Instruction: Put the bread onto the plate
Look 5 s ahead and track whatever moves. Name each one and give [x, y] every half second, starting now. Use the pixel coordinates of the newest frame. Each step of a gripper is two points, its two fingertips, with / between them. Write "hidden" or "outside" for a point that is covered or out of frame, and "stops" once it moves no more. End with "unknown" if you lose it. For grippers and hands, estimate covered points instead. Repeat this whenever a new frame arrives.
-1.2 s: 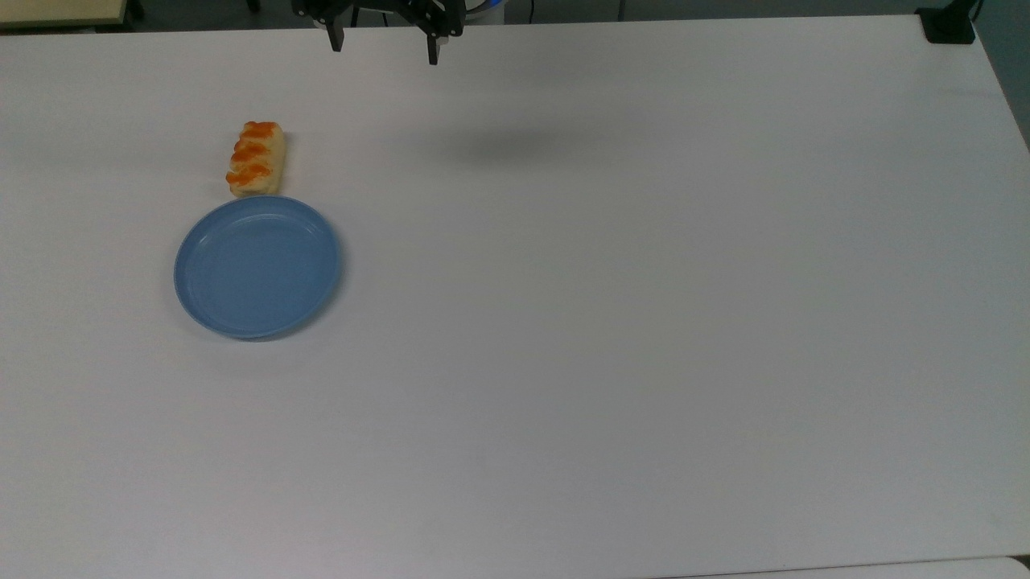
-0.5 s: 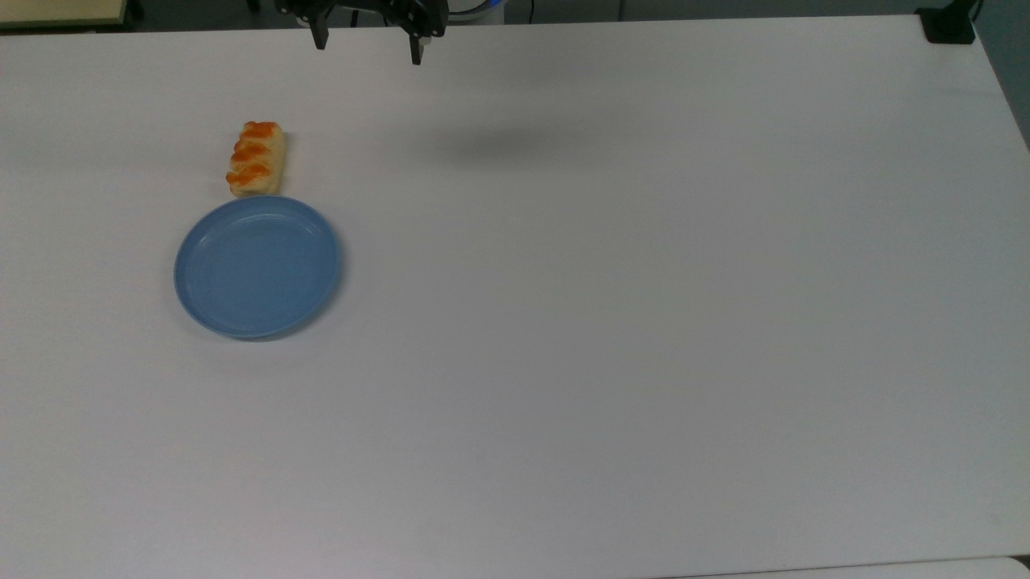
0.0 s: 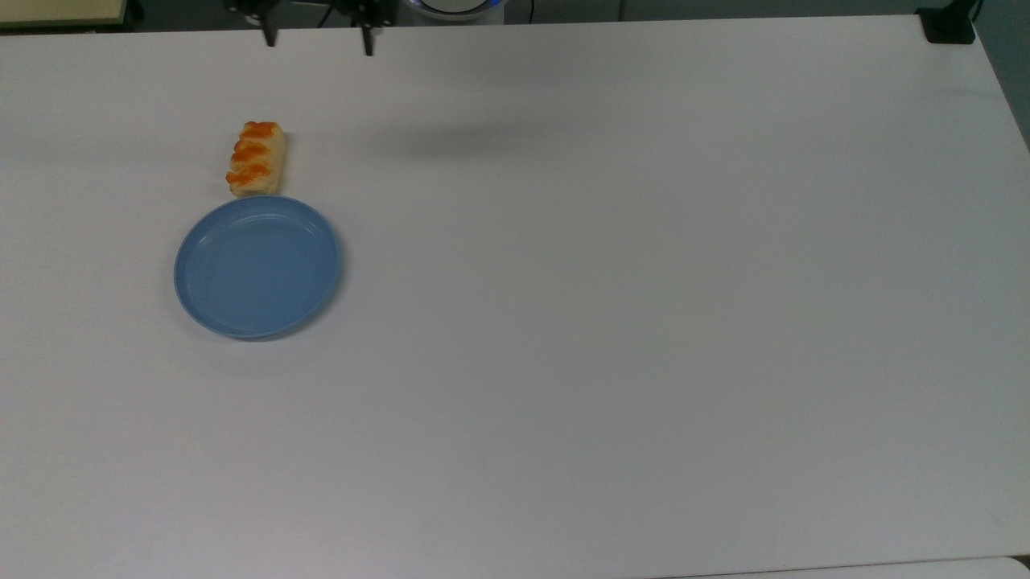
golden bread loaf: [256, 159] [256, 159] [256, 159] [253, 161] [234, 139] [213, 166] [240, 235] [252, 260] [256, 269] stops
gripper: [269, 38]/[357, 47] [166, 29]/[246, 30] [221, 113]/[286, 114] [226, 146]/[280, 151] [231, 128]/[260, 129] [189, 126]/[222, 129] [226, 213]/[262, 214] [219, 244]/[281, 246] [209, 232]/[286, 234] [280, 141]/[366, 154] [333, 55]/[423, 61]

